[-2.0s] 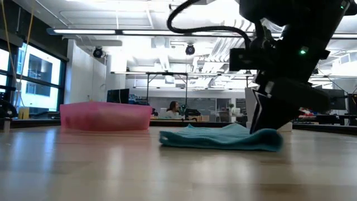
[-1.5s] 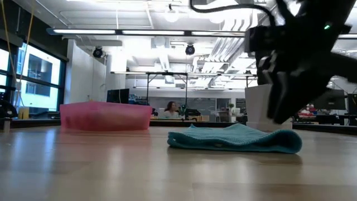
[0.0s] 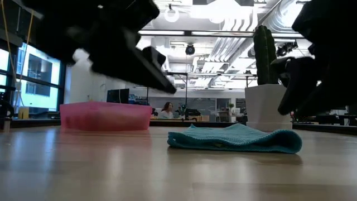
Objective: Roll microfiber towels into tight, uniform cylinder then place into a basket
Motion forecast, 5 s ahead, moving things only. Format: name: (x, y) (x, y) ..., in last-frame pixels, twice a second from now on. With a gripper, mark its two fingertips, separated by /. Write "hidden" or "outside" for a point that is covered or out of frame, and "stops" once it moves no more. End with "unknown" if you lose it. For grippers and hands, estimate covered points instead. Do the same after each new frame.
teal microfiber towel: (235, 140) (235, 140) (235, 140) (237, 140) (238, 139) (239, 139) (244, 139) (246, 139) (244, 138) (241, 137) (239, 137)
robot's left gripper: (178, 76)/(171, 72) (177, 111)/(164, 117) (183, 108)/(165, 124) (189, 115)/(169, 134) (190, 123)/(173, 141) (182, 134)/(176, 140) (185, 133)/(185, 133) (190, 125)/(190, 125) (187, 128)/(187, 128) stops
robot's right gripper: (297, 113)/(281, 110) (293, 128)/(276, 122) (300, 131)/(281, 125) (323, 158)/(283, 139) (314, 151)/(285, 136) (318, 149)/(290, 134) (316, 133)/(292, 119) (317, 135)/(292, 120) (322, 151)/(290, 131) (313, 157)/(303, 152) (307, 155)/(307, 154)

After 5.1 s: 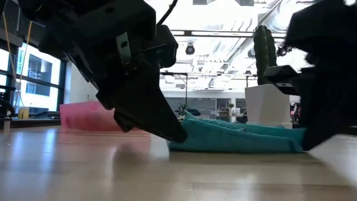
teal microfiber towel: (238, 137) (224, 135) (211, 133) (200, 133) (201, 133) (202, 134) (204, 135) (206, 136) (199, 127) (196, 129) (196, 131)
robot's left gripper: (186, 125)/(186, 125) (181, 121)/(181, 120) (155, 130)/(155, 130) (150, 133)/(150, 133) (143, 139)/(144, 139) (142, 141)/(142, 140) (141, 141)/(142, 141) (148, 136)/(149, 136) (134, 129)/(134, 129) (139, 128)/(139, 128) (141, 129)/(141, 128)
robot's right gripper: (302, 148)/(302, 148) (278, 134)/(278, 134) (266, 131)/(266, 131) (251, 130)/(251, 132) (247, 64)/(239, 70) (262, 127)/(249, 122) (270, 149)/(249, 141) (266, 148)/(264, 148) (254, 123)/(254, 124) (286, 133)/(281, 137) (246, 77)/(233, 80)

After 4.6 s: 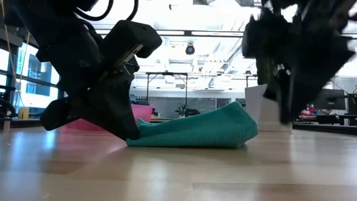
teal microfiber towel: (196, 130) (196, 131) (196, 133) (201, 134) (208, 134) (212, 135) (212, 134) (209, 133) (204, 132) (197, 131) (197, 132)
robot's left gripper: (137, 129)/(138, 129) (141, 129)/(141, 128) (141, 128)/(142, 128) (161, 112)/(161, 112) (165, 105)/(166, 104) (155, 110)/(150, 113) (164, 59)/(156, 60) (177, 106)/(173, 113) (177, 130)/(176, 130) (156, 135)/(157, 133) (153, 138)/(154, 136)
robot's right gripper: (296, 118)/(287, 126) (243, 92)/(230, 92) (234, 120)/(220, 115) (250, 138)/(231, 129) (253, 153)/(249, 150) (255, 154)/(255, 154) (246, 136)/(246, 136) (246, 138)/(246, 138) (242, 133)/(242, 133) (263, 105)/(250, 114) (288, 99)/(270, 94)

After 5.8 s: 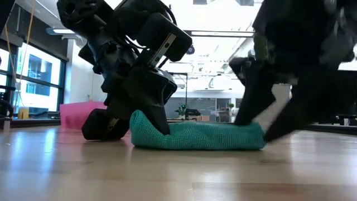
teal microfiber towel: (196, 135) (196, 135) (202, 135) (213, 133) (215, 132) (220, 134) (221, 134) (218, 133) (215, 132) (211, 132) (207, 134)
robot's left gripper: (158, 132)/(160, 130) (162, 126)/(163, 124) (157, 128)/(165, 113) (161, 94)/(156, 88) (150, 42)/(137, 33) (170, 115)/(162, 123) (182, 128)/(176, 138) (135, 159)/(134, 157) (159, 137)/(160, 135) (162, 134)/(163, 132) (166, 134)/(170, 126)
robot's right gripper: (261, 135)/(236, 123) (252, 154)/(236, 144) (253, 158)/(252, 158) (272, 153)/(271, 153) (262, 132)/(262, 132) (266, 131)/(266, 131) (264, 129)/(264, 129) (272, 125)/(259, 133) (293, 108)/(265, 103) (288, 143)/(258, 133) (273, 166)/(256, 158)

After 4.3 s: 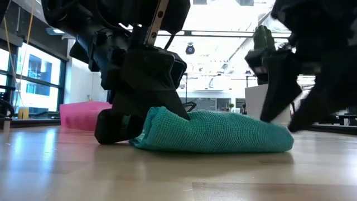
teal microfiber towel: (213, 132) (208, 134) (208, 134) (214, 133) (215, 131) (216, 137) (217, 136) (216, 135) (214, 135) (211, 136) (203, 137)
robot's left gripper: (162, 134)/(163, 132) (163, 133)/(165, 130) (165, 121)/(173, 97) (170, 67)/(163, 51) (181, 42)/(180, 26) (180, 110)/(182, 102) (167, 144)/(171, 137) (163, 154)/(175, 138) (162, 155)/(175, 139) (166, 153)/(179, 137) (166, 153)/(179, 137)
robot's right gripper: (286, 126)/(263, 119) (276, 156)/(248, 143) (270, 166)/(267, 165) (306, 171)/(305, 171) (265, 143)/(265, 144) (266, 143)/(266, 144) (284, 108)/(272, 125) (279, 103)/(254, 98) (278, 106)/(257, 96) (277, 133)/(257, 121) (265, 144)/(245, 132)

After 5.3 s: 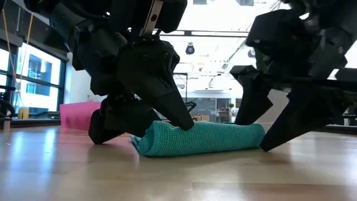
teal microfiber towel: (198, 138) (209, 134) (220, 130) (218, 128) (221, 135) (223, 135) (218, 135) (210, 135) (200, 137) (196, 139) (195, 139)
robot's left gripper: (166, 152)/(180, 135) (172, 136)/(186, 112) (172, 68)/(170, 51) (191, 69)/(189, 61) (184, 112)/(184, 110) (173, 150)/(179, 140) (165, 157)/(173, 144) (167, 156)/(175, 143) (166, 156)/(175, 143) (168, 155)/(176, 141) (167, 136)/(172, 118)
robot's right gripper: (258, 147)/(234, 132) (251, 155)/(249, 154) (290, 151)/(289, 151) (273, 139)/(272, 140) (275, 140)/(275, 140) (283, 114)/(273, 127) (282, 87)/(258, 85) (284, 130)/(261, 121) (260, 140)/(242, 129) (251, 149)/(235, 138) (256, 154)/(255, 153)

